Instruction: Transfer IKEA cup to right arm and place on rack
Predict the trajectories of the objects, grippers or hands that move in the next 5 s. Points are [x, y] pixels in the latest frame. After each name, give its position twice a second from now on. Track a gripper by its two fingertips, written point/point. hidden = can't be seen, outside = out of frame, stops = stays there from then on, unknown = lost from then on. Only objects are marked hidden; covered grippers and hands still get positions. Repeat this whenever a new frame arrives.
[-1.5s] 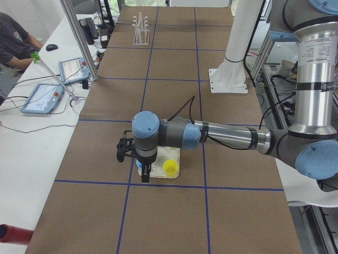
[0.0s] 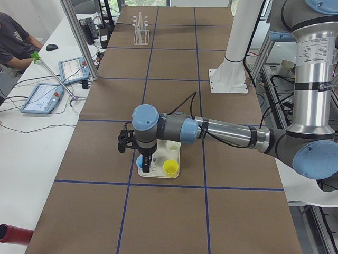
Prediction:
yellow cup: [171, 168] [171, 168] [171, 168] [171, 168] [171, 168] [171, 168] [171, 168] [171, 168] hidden [167, 142] [155, 126]
robot's left gripper: [147, 169]/[149, 151] [165, 174]/[165, 156] [174, 180]/[172, 162] [173, 181]/[171, 165] [172, 181]/[170, 165] [171, 180]/[170, 165] [171, 178]/[170, 168] [172, 171]/[172, 171] [172, 159]/[172, 159] [170, 148]/[170, 147] [159, 130]/[159, 129]
robot's right gripper: [161, 1]/outside [160, 1]/outside [157, 4]/[158, 2] [155, 7]/[157, 6] [154, 11]/[155, 9] [152, 16]/[153, 13] [152, 19]/[153, 16] [151, 20]/[152, 17] [150, 20]/[151, 18] [150, 22]/[150, 19] [149, 26]/[150, 23]

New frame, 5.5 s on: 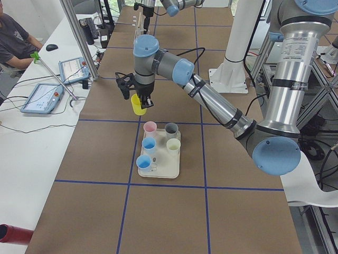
yellow cup: [138, 104] [135, 91] [136, 75] [139, 60] [142, 45] [144, 43] [147, 41] [150, 39] [151, 38] stops
robot's left gripper: [143, 109]/[143, 108] [139, 94]/[139, 94] [142, 74]/[142, 74] [146, 55]/[145, 54] [147, 51]/[147, 50] [149, 49]/[149, 49] [152, 46]/[152, 46] [155, 43]/[155, 43] [157, 41]/[156, 41] stops
robot's right gripper: [145, 35]/[147, 32] [142, 41]/[145, 41] [140, 38]/[144, 42] [143, 32]/[148, 40] [144, 28]/[149, 38] [145, 28]/[150, 38] [145, 29]/[151, 39] stops

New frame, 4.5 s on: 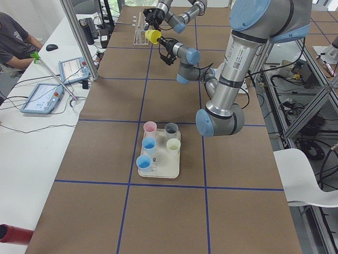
yellow cup: [153, 36] [152, 36] [152, 35] [152, 35] [152, 35] [151, 35] [149, 34] [146, 32] [144, 25] [142, 18] [144, 9]
robot's left gripper: [158, 40]/[158, 40] [158, 39]/[157, 39] [157, 39]/[157, 39] [157, 39]/[157, 38] [157, 39]/[157, 38] [160, 43]/[155, 36] [162, 45]/[155, 35] [162, 46]/[155, 37] [165, 49]/[158, 39] [165, 53]/[159, 42] [161, 66]/[157, 53]
robot's right gripper: [146, 31]/[151, 41] [146, 31]/[152, 41] [146, 31]/[152, 41] [146, 31]/[152, 41] [146, 33]/[150, 41] [146, 33]/[150, 40] [143, 32]/[148, 39] [139, 31]/[143, 38] [137, 26]/[141, 33] [135, 16]/[138, 21] [139, 8]/[141, 11]

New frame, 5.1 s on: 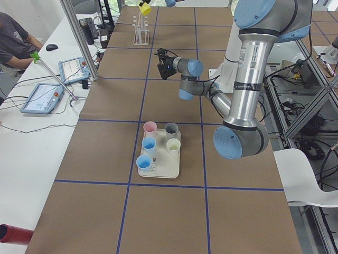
yellow cup: [145, 8] [148, 5] [149, 3] [149, 6] [148, 8] [147, 9] [146, 10] [146, 11] [146, 13] [146, 16] [147, 19]
robot's left gripper: [160, 67]/[156, 54] [156, 80]/[151, 65] [152, 97]/[148, 82] [153, 102]/[149, 86] stops
robot's right gripper: [140, 7]/[141, 10] [146, 4]/[146, 4] [145, 1]/outside [145, 6]/[145, 3] [145, 9]/[145, 5] [143, 11]/[143, 6] [144, 13]/[143, 8] stops

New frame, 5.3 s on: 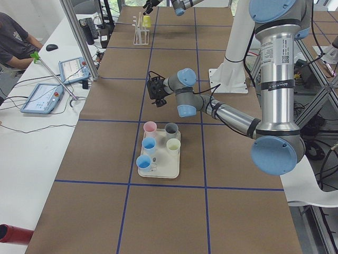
robot's left gripper: [152, 103]/[149, 88] [153, 104]/[149, 89] [151, 112]/[147, 96] [159, 129]/[156, 114] [162, 140]/[161, 125] [149, 151]/[150, 135] [141, 165]/[144, 148] [137, 174]/[140, 157] [137, 176]/[140, 161] [139, 174]/[142, 159] [141, 173]/[143, 162]
robot's right gripper: [143, 15]/[143, 9] [144, 14]/[144, 9] [147, 13]/[147, 10] [150, 11]/[151, 12] [151, 16]/[152, 18] [152, 22]/[153, 24] [151, 26]/[153, 29] [151, 31]/[153, 33] stops

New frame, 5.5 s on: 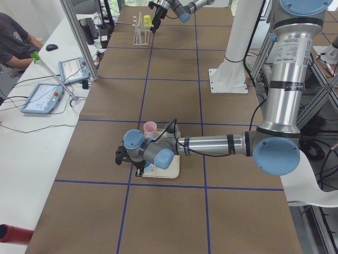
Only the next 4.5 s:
light blue cup: [144, 164] hidden hidden hidden hidden [113, 110] [126, 97] [140, 84] [149, 70] [150, 58]
robot's left gripper: [142, 173]/[144, 166] [145, 167]/[145, 167] [137, 167]/[137, 166] [131, 163]/[131, 163] [120, 148]/[120, 148] [110, 115]/[110, 114] [133, 86]/[133, 86] [147, 79]/[147, 79] [153, 75]/[153, 75] [155, 64]/[155, 64]

